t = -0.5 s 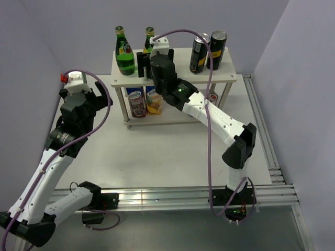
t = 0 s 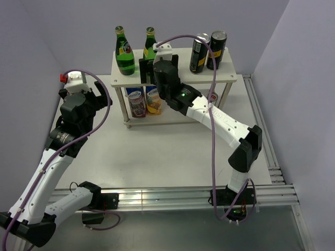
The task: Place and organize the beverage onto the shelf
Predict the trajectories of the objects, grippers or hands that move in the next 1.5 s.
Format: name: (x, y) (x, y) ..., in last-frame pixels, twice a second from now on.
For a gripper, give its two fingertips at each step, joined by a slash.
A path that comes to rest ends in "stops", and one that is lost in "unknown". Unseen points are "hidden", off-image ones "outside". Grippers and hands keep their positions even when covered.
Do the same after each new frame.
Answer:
robot's left gripper: (83, 94)/(106, 89) (83, 94)/(105, 89) (95, 99)/(115, 96) (108, 112)/(125, 117)
robot's right gripper: (145, 69)/(166, 66) (147, 74)/(168, 71) (158, 120)/(179, 113) (204, 129)/(224, 127)

